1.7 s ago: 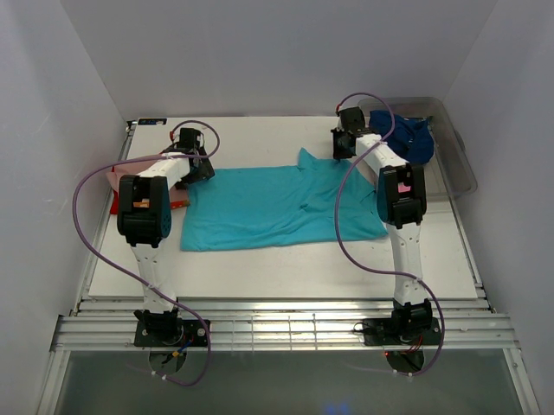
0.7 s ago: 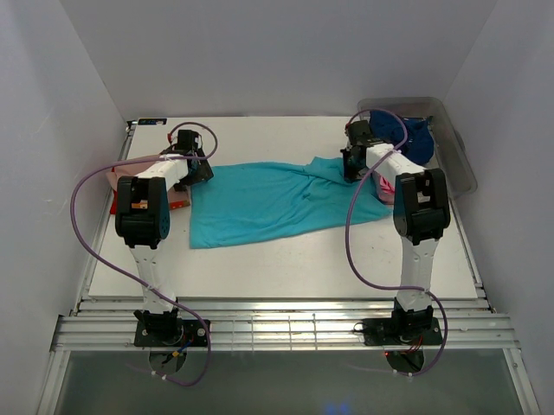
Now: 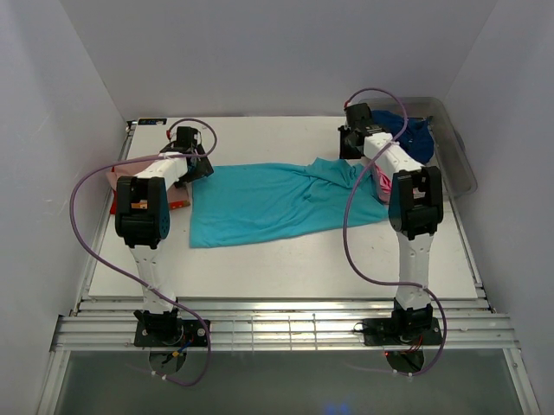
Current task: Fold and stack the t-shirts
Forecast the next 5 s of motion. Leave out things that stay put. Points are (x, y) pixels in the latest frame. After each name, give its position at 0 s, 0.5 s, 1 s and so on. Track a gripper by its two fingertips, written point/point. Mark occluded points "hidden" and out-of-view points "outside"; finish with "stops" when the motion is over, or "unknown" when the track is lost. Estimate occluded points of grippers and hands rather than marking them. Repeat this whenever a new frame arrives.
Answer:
left gripper: (211, 174)/(184, 184) (211, 174)/(184, 184) (210, 174)/(183, 185) (208, 175)/(181, 185) (209, 166)/(182, 178) (206, 166)/(191, 172) (203, 166)/(199, 168) (202, 165)/(198, 167) (197, 167)/(193, 169) (194, 180)/(190, 183) (200, 197)/(192, 200)
right gripper: (341, 158)/(350, 158) (341, 167)/(349, 167) (342, 173)/(349, 173) (344, 164)/(349, 164) (346, 159)/(351, 159) (347, 160)/(352, 160) (348, 151)/(353, 151) (351, 146)/(356, 146) (355, 161)/(360, 161) (359, 176)/(365, 176) (362, 194)/(368, 194)

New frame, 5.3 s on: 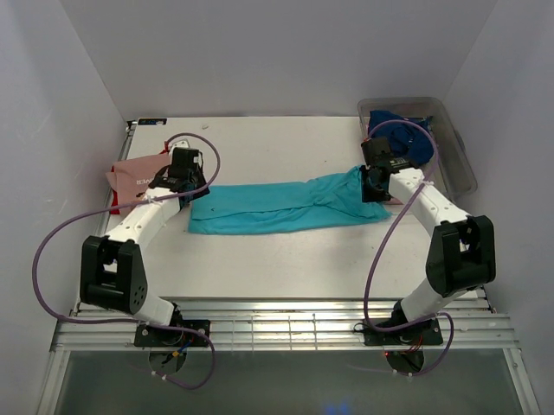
left gripper: (206, 195)/(190, 199) (214, 203)/(208, 206) (213, 203)/(207, 206) (213, 204)/(207, 207) (211, 208)/(206, 211) (210, 213)/(205, 215) (211, 214)/(206, 216) (212, 215)/(207, 217) (216, 226)/(211, 229) (235, 246)/(230, 250) (258, 267)/(253, 271)
right gripper: (364, 201)/(371, 201) (347, 191)/(354, 191) (337, 193)/(344, 193) (329, 198)/(336, 198) (327, 212)/(334, 211) (325, 225)/(331, 224) (327, 215)/(333, 214) (329, 204)/(335, 205) (326, 195)/(332, 195) (317, 181)/(323, 182) (308, 167)/(314, 168)

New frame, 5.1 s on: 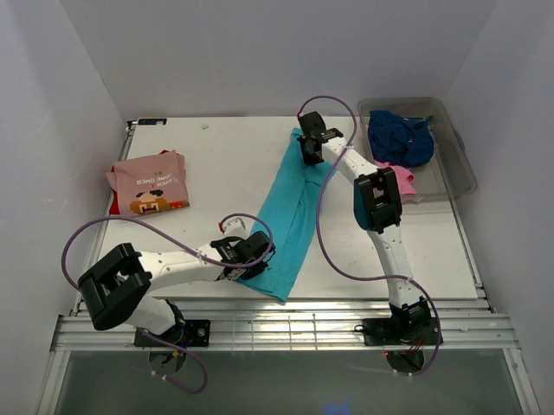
left gripper: (262, 271)/(257, 276) (270, 273)/(265, 277) (278, 275)/(273, 278) (284, 277)/(278, 279) (292, 277)/(286, 279) (297, 265)/(290, 268) (291, 257)/(282, 263) (276, 279)/(270, 289) (275, 282)/(270, 291) stops
right gripper: (306, 164)/(312, 165) (307, 167)/(312, 168) (308, 171)/(313, 172) (307, 173)/(312, 173) (303, 166)/(308, 167) (308, 165)/(316, 167) (320, 202)/(328, 208) (319, 268)/(321, 278) (312, 282)/(314, 291) (311, 287)/(312, 295) (313, 287)/(315, 291)

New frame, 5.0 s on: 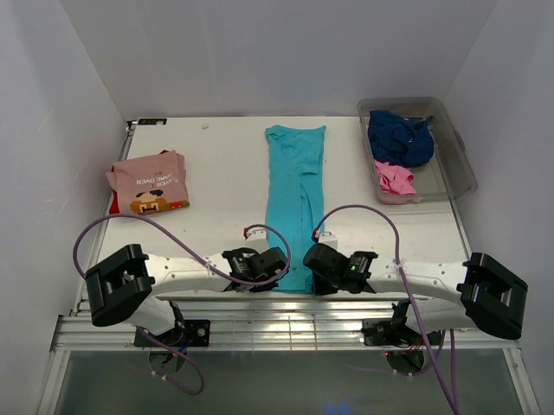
teal t-shirt: (295, 209) (294, 200) (294, 189) (294, 181) (293, 172) (293, 171) (293, 171) (294, 175) (297, 191) (299, 206) (299, 206)
left gripper: (277, 286)/(274, 290) (276, 267)/(273, 270) (275, 235)/(271, 237) (276, 203)/(272, 206) (276, 173)/(272, 175) (276, 168)/(265, 171) (296, 208)/(291, 212) (297, 217)/(292, 220) (301, 236)/(295, 240) (299, 242)/(290, 248) (277, 224)/(266, 236)
right gripper: (313, 289)/(315, 293) (306, 264)/(308, 267) (306, 236)/(309, 238) (306, 208)/(310, 210) (306, 181)/(312, 182) (308, 170)/(317, 170) (307, 184)/(314, 184) (304, 187)/(310, 188) (298, 181)/(304, 182) (307, 179)/(315, 181) (319, 209)/(323, 218)

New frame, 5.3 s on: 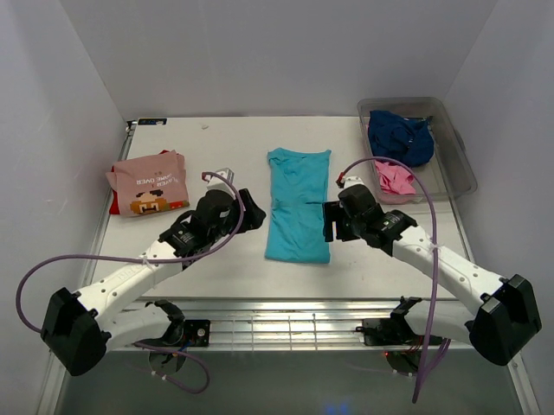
teal t-shirt: (299, 206) (299, 206) (299, 206) (299, 206) (297, 225) (300, 233) (299, 224) (301, 217) (303, 215) (301, 211) (301, 207)
left gripper: (264, 214)/(252, 229) (271, 227)/(257, 238) (275, 238)/(261, 247) (276, 250)/(268, 255) (277, 277)/(274, 280) (280, 278)/(276, 282) (275, 251)/(272, 255) (276, 225)/(273, 228) (280, 212)/(276, 215) (285, 191)/(278, 198) (290, 180)/(279, 189)
right gripper: (326, 227)/(327, 241) (326, 241)/(325, 255) (322, 244)/(319, 258) (321, 249)/(319, 256) (329, 267)/(328, 272) (329, 264)/(329, 269) (325, 246)/(326, 250) (323, 226)/(326, 230) (321, 210)/(325, 213) (318, 185)/(325, 188) (316, 172)/(325, 175)

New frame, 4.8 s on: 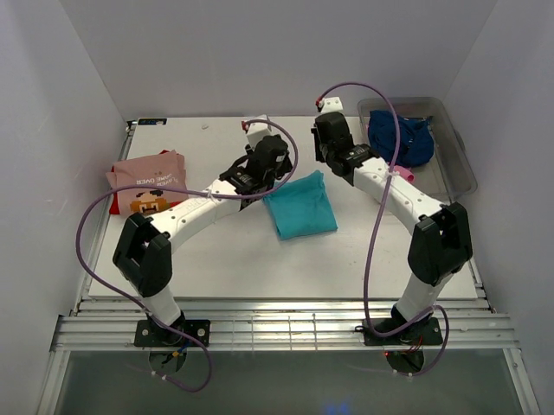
teal t-shirt: (300, 207) (301, 207) (301, 207) (301, 207) (302, 210) (303, 213) (297, 212) (246, 194) (192, 174) (162, 164) (154, 176)
left gripper: (291, 169)/(280, 179) (289, 201)/(279, 210) (288, 211)/(272, 221) (288, 211)/(266, 224) (292, 210)/(271, 223) (296, 206)/(280, 217) (289, 208)/(279, 215) (241, 187)/(234, 192) (190, 168)/(183, 172) (154, 159)/(149, 163) (143, 170)/(138, 175)
right gripper: (318, 161)/(327, 163) (314, 196)/(320, 197) (313, 211)/(318, 212) (312, 212)/(317, 213) (309, 217)/(315, 218) (307, 224)/(312, 226) (312, 227)/(317, 230) (318, 223)/(322, 229) (318, 228)/(321, 233) (320, 234)/(324, 239) (320, 234)/(324, 239)

